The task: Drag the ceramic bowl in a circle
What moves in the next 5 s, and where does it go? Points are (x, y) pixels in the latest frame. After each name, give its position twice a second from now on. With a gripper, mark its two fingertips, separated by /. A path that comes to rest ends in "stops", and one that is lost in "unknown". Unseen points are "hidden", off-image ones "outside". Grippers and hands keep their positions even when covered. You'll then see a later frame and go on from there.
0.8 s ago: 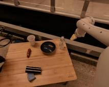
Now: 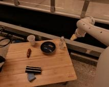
robot's right gripper: (71, 40)/(82, 36) (71, 40)/(82, 36) (71, 40)/(82, 36) (67, 41)/(77, 37) (66, 42)/(73, 38) (64, 43)/(73, 38) (64, 44)/(69, 40) (60, 44)/(67, 38) (62, 44)/(66, 40) (61, 44)/(65, 40) (60, 43)/(61, 42)

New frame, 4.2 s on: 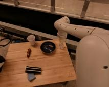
robot's right gripper: (60, 44)/(64, 40) (62, 44)/(64, 41) (61, 43)/(62, 42) (60, 43)/(61, 43) (59, 44)/(60, 43) (58, 45)/(58, 44) (56, 45)/(57, 44) (55, 47)/(55, 46) (54, 48)/(55, 47) (54, 50)/(55, 49) (55, 52)/(55, 50)

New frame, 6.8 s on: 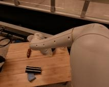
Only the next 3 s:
robot's right gripper: (50, 56)/(50, 54) (49, 58)/(50, 52) (46, 55)/(49, 46) (46, 53)/(48, 46) (47, 55)/(48, 52) (48, 53)/(52, 46) (51, 50)/(57, 43)

